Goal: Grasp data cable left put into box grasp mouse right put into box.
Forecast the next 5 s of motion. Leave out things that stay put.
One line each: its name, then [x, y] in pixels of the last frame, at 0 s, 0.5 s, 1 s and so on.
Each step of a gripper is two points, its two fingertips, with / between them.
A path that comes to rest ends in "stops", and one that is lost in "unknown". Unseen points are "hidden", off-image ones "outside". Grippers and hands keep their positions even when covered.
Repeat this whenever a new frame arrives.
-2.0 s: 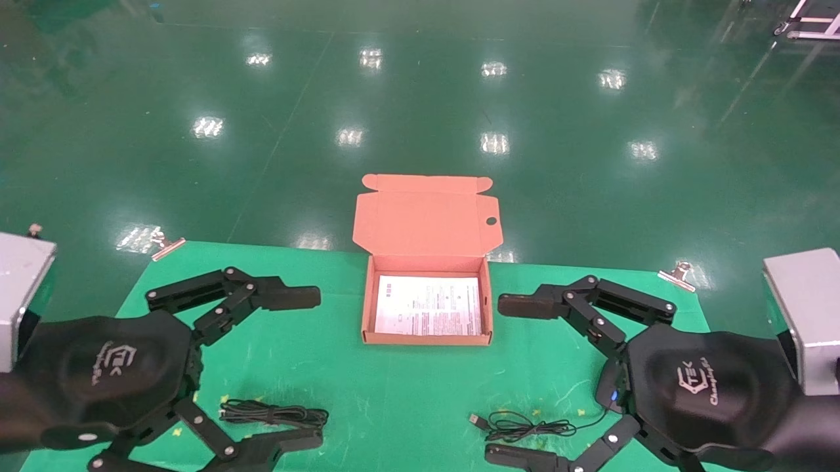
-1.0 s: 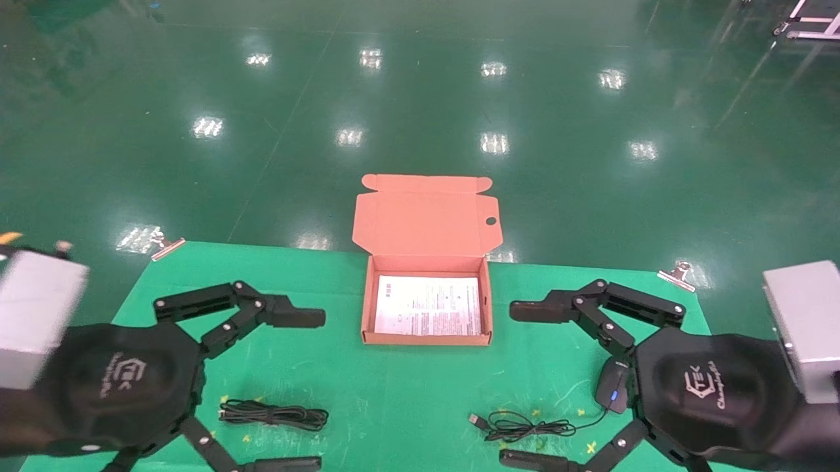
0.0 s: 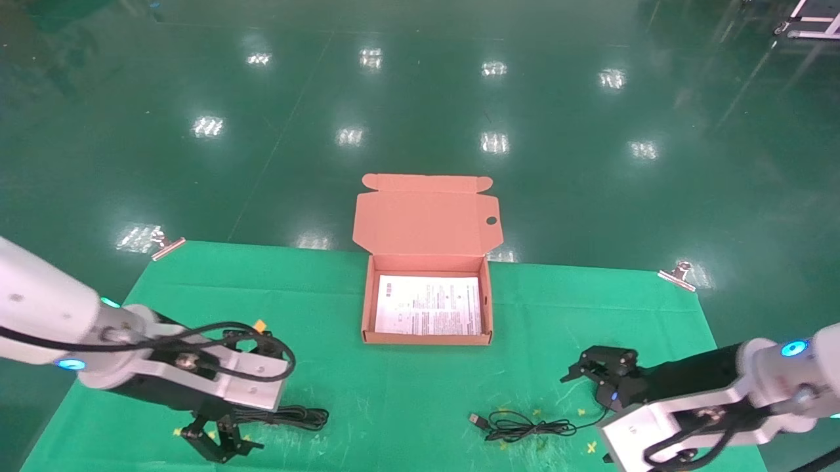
black bundled data cable: [273, 414] [273, 414] [273, 414] [273, 414] [273, 414] [272, 415] [270, 417] [227, 344] [257, 165] [302, 117] [273, 149]
black wired mouse: [616, 383] [616, 383] [616, 383] [616, 383] [616, 383] [616, 383] [616, 383] [614, 357] [522, 208] [432, 159] [446, 194]
robot's left gripper: [255, 449]/[280, 384] [250, 442]/[272, 386] [269, 451]/[280, 397] [270, 452]/[278, 400] [270, 450]/[277, 402] [272, 443]/[278, 410] [273, 432]/[275, 419] [237, 343]/[239, 335] [258, 192]/[259, 183] [298, 135]/[298, 126] [277, 159]/[277, 151]
robot's right gripper: [603, 455]/[569, 393] [591, 456]/[562, 401] [570, 457]/[547, 403] [564, 453]/[545, 402] [562, 450]/[545, 403] [557, 442]/[546, 411] [553, 431]/[549, 420] [571, 338]/[571, 334] [520, 166]/[520, 162] [444, 84]/[445, 78] [427, 113]/[428, 108]

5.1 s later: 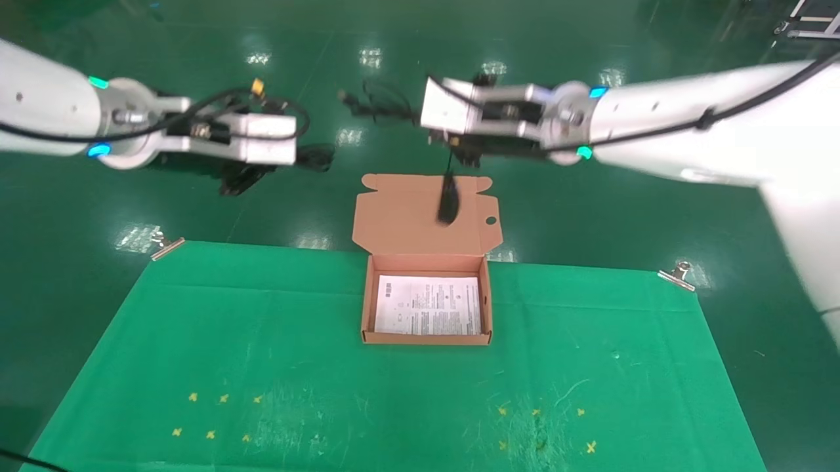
black bundled data cable: [268, 156] [198, 201] [201, 198] [203, 198] [237, 205] [322, 236] [398, 270] [423, 276] [431, 280] [433, 289] [436, 298]
black wired mouse: [449, 201] [438, 267] [407, 309] [409, 320] [415, 322] [421, 323] stops
robot's left gripper: [265, 171]/[265, 163] [205, 209]/[206, 201] [198, 212]/[198, 204] [197, 212]/[198, 204] [234, 221]/[235, 213] [328, 252]/[329, 245] [393, 276]/[394, 270] [416, 279]/[417, 272] [419, 279]/[420, 271] [384, 215]/[385, 192] [357, 170]/[352, 125]
robot's right gripper: [425, 131]/[426, 126] [405, 214]/[405, 210] [399, 264]/[400, 261] [425, 278]/[426, 275] [438, 275]/[441, 265] [500, 251]/[509, 226] [562, 251]/[577, 207] [590, 247]/[609, 196] [594, 247]/[613, 195] [592, 217]/[612, 163] [589, 207]/[603, 149]

